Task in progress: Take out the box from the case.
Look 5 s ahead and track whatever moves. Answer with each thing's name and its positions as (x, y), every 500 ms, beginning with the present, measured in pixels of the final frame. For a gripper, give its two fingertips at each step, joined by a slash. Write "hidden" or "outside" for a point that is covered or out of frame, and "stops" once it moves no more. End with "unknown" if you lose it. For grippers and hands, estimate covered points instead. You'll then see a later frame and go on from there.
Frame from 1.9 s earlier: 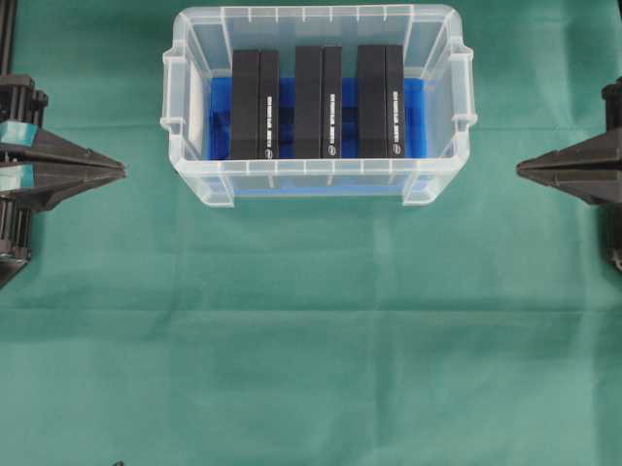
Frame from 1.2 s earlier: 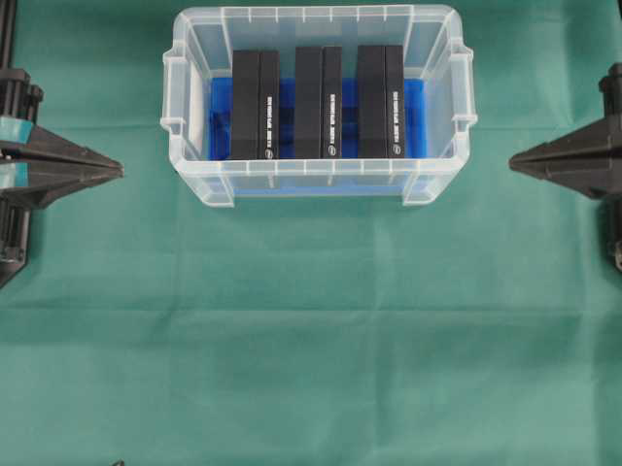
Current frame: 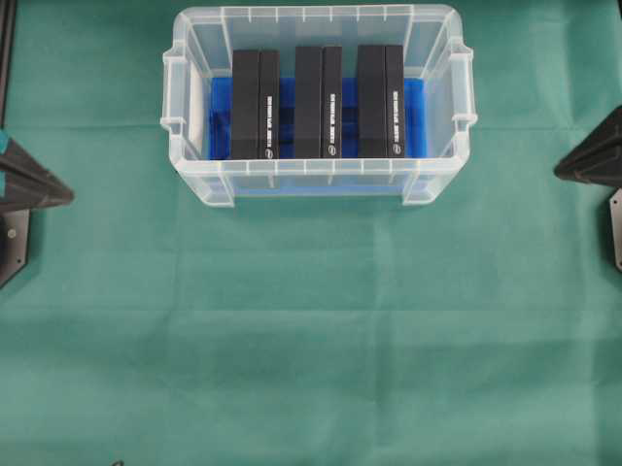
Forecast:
robot's left gripper: (68, 192)/(68, 193) (14, 201)/(14, 202) (18, 202)/(19, 203) (2, 185)/(3, 186) (11, 159)/(12, 159) (6, 82)/(8, 82) (5, 77)/(13, 79) outside/(47, 87) stops
robot's right gripper: (559, 175)/(559, 170) (614, 195)/(615, 190) (605, 190)/(608, 186) (605, 156)/(610, 155) (597, 137)/(602, 137) (599, 52)/(604, 51) (575, 48)/(580, 48) (540, 55)/(613, 46) (543, 53)/(620, 48) (543, 54)/(620, 52) (491, 46)/(569, 46)

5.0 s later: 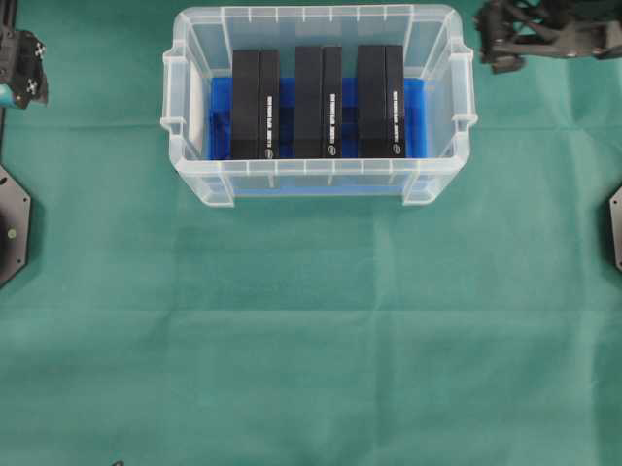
robot's right gripper: (491, 46)/(568, 46) (405, 34)/(482, 33) (342, 51)/(418, 52) (294, 62)/(370, 63) (275, 63)/(351, 64) (275, 64)/(351, 65) (275, 67)/(350, 68) (278, 77)/(351, 76) (278, 89)/(348, 87) (282, 91)/(351, 89) (284, 97)/(350, 95)

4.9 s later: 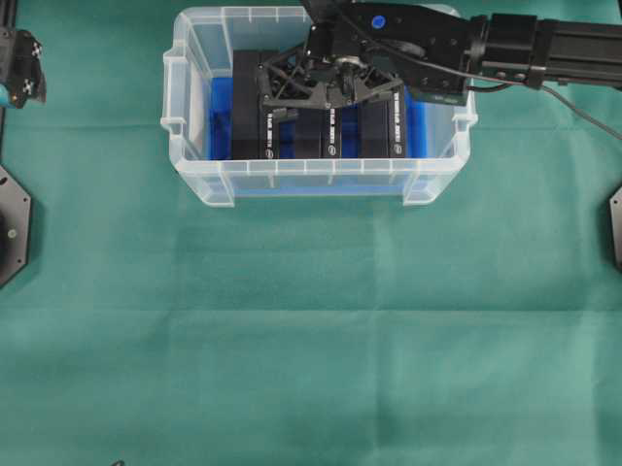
black camera box: (318, 107) (318, 107) (319, 102) (320, 98) (322, 93) (324, 78) (327, 63) (329, 50) (330, 50) (330, 50) (334, 65)
robot's right gripper: (284, 95)/(351, 94) (284, 99)/(349, 97) (290, 100)/(339, 100) (292, 93)/(342, 94) (290, 71)/(344, 73) (297, 40)/(355, 45) (298, 17)/(359, 23) (297, 15)/(359, 21) (297, 15)/(359, 20) (298, 12)/(360, 17) (303, 19)/(367, 24)

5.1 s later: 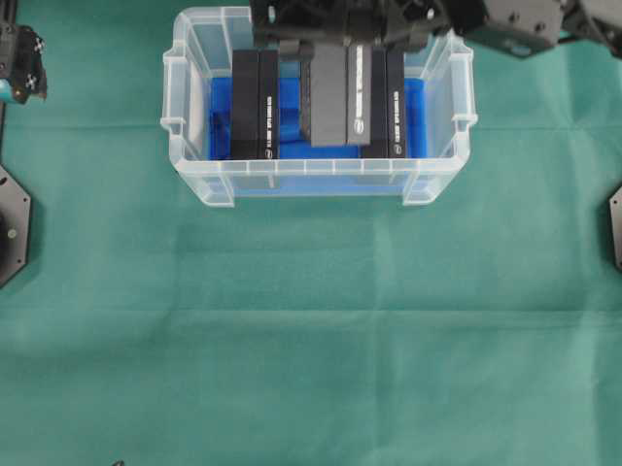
black camera box: (335, 70) (334, 138) (333, 221) (336, 266) (335, 279) (333, 295) (333, 300) (331, 304) (331, 305) (329, 295) (329, 295)
robot's right gripper: (300, 33)/(365, 38) (299, 98)/(365, 102) (299, 181)/(367, 185) (305, 246)/(374, 251) (302, 253)/(370, 257) (300, 279)/(359, 279) (306, 285)/(360, 285) (306, 289)/(357, 289) (305, 289)/(356, 290) (296, 292)/(367, 291) (296, 289)/(366, 290)

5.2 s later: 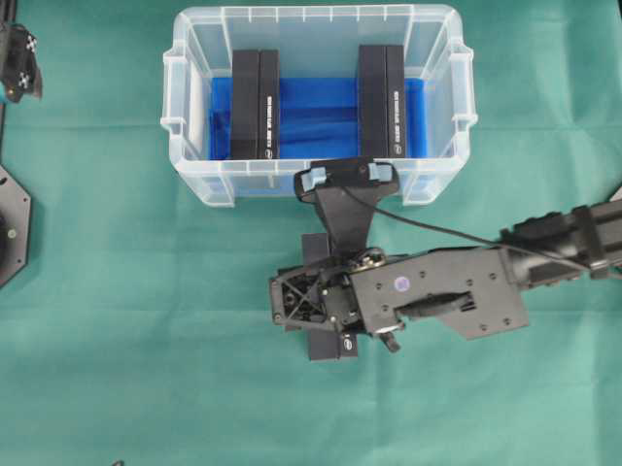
robot's left gripper: outside/(42, 80) outside/(42, 80) outside/(42, 80) outside/(43, 81) outside/(44, 84) outside/(44, 87) outside/(46, 87) outside/(47, 88) outside/(46, 87) outside/(54, 88) (56, 64)/(130, 74)
robot's right gripper: (301, 286)/(372, 287) (286, 276)/(366, 278) (279, 266)/(360, 268) (351, 265)/(437, 266) (463, 242)/(546, 242) (536, 221)/(617, 221) (522, 160)/(600, 161) (536, 77)/(614, 77) (540, 60)/(617, 59) stops

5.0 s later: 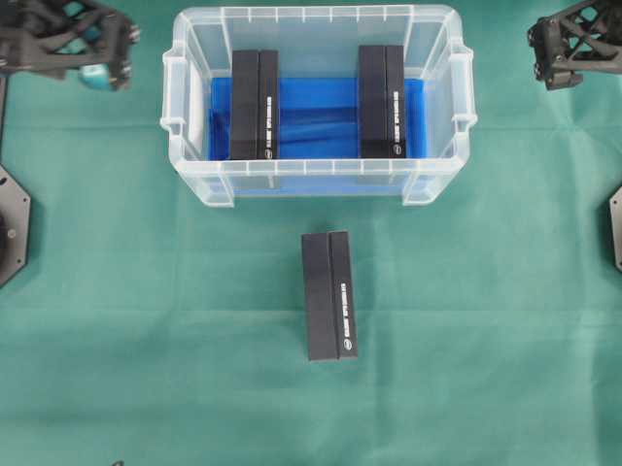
robot's left gripper: (57, 64)/(131, 74) (130, 66)/(205, 77) (195, 59)/(270, 71) (207, 60)/(283, 72) (208, 64)/(284, 75) (208, 64)/(284, 75) (208, 64)/(284, 76) (208, 68)/(283, 79) (214, 85)/(286, 96) (217, 98)/(285, 109) (223, 110)/(288, 119)

